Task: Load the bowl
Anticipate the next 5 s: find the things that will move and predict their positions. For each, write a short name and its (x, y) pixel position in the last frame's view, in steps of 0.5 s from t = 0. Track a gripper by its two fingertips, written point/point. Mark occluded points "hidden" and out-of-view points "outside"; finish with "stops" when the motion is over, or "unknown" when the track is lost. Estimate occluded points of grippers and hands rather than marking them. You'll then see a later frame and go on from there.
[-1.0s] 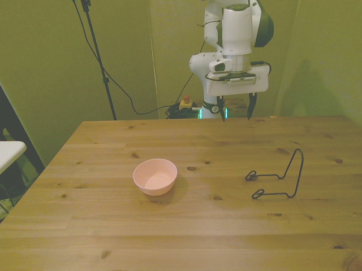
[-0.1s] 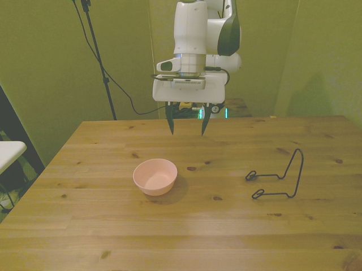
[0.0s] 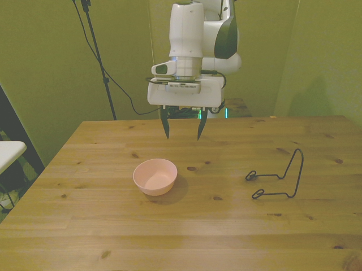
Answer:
pink bowl: (155, 177) (155, 177) (155, 177) (155, 177) (154, 176) (159, 175) (198, 165) (240, 158) (262, 163) (272, 162) (275, 161)
robot gripper: (168, 139)/(198, 141) (162, 167)/(192, 169) (156, 183)/(185, 186) (162, 185)/(182, 187) (166, 183)/(178, 186) (174, 175)/(181, 180) (211, 157)/(219, 163) (253, 148)/(262, 151) (274, 151)/(283, 152) (282, 150)/(291, 150) (285, 149)/(294, 149)

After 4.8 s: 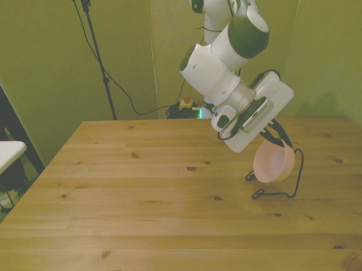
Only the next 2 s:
pink bowl: (274, 160) (276, 163) (278, 167) (279, 170) (279, 171)
robot gripper: (284, 148)/(293, 148) (286, 150)/(295, 151) (287, 155)/(296, 155) (289, 158)/(297, 158) (290, 162)/(301, 154)

